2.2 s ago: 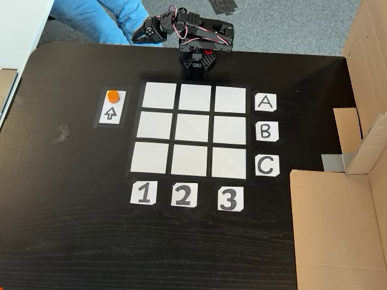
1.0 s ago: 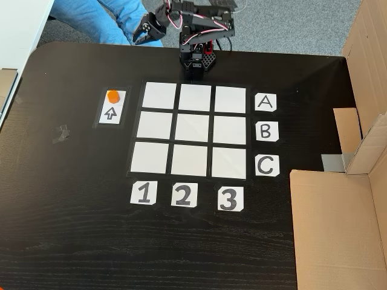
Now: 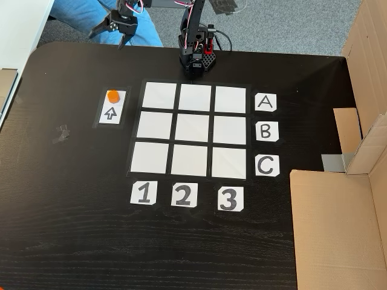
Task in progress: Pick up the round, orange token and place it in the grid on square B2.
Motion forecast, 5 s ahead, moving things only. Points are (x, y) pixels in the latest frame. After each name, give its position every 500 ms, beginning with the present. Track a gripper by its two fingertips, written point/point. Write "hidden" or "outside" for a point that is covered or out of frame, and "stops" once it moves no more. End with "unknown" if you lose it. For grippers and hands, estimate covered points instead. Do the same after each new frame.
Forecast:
round orange token: (113, 97) (113, 97) (113, 97) (113, 97) (113, 97) (113, 97) (113, 97) (113, 96) (114, 96) (140, 98) (166, 100)
gripper: (119, 48)/(95, 44) (116, 56)/(89, 62) (116, 68)/(94, 84) (116, 80)/(99, 100) (117, 88)/(101, 110) (118, 89)/(102, 112) (119, 90)/(104, 113) (117, 91)/(103, 112) (117, 92)/(114, 98) (116, 86)/(113, 90) (140, 89)/(138, 93)

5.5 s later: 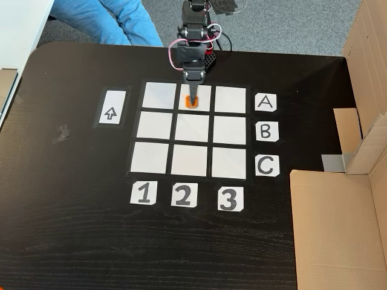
round orange token: (192, 101) (190, 109) (188, 116) (188, 120) stops
gripper: (192, 99)/(193, 103) (191, 103)/(190, 109) (190, 111)/(189, 117) (191, 114)/(189, 120) (190, 116)/(188, 123) (194, 104)/(184, 135) (172, 93)/(150, 108) (127, 54)/(115, 44) (132, 40)/(132, 40) stops

